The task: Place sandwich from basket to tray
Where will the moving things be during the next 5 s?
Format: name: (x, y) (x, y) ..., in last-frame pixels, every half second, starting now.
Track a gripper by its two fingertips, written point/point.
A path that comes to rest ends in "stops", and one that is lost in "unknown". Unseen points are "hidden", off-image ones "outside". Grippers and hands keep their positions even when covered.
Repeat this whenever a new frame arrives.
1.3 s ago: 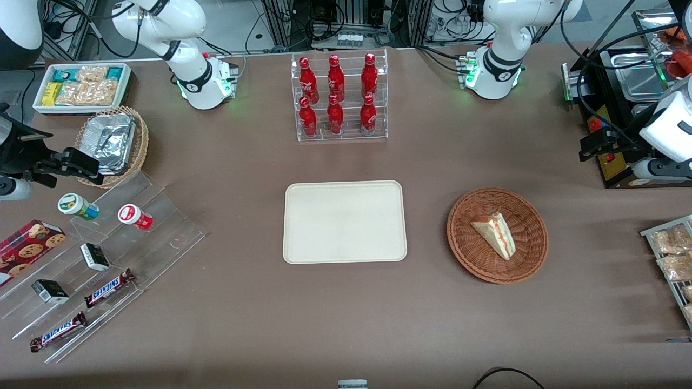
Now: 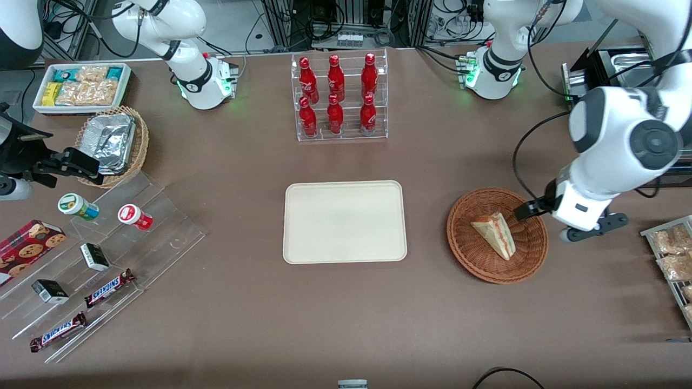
triangular sandwich: (496, 234) (496, 234) (496, 234) (496, 234) (496, 236) (498, 234) (465, 228) (402, 223) (362, 228) (348, 229) (345, 229)
gripper: (521, 217)/(554, 206) (496, 222)/(526, 208) (475, 226)/(503, 213) (488, 232)/(513, 215) (485, 229)/(508, 214) (494, 226)/(503, 221) (480, 215)/(485, 212) (405, 207)/(411, 206) (358, 214)/(363, 213) (347, 219)/(351, 218) (339, 219)/(355, 218)

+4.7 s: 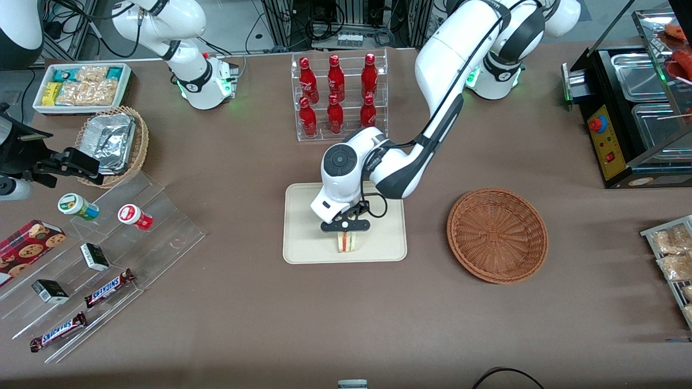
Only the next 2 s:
gripper: (345, 218)/(350, 218) (334, 219)/(357, 218) (385, 219)/(421, 209) (488, 212)/(528, 200) (567, 192)/(610, 186)

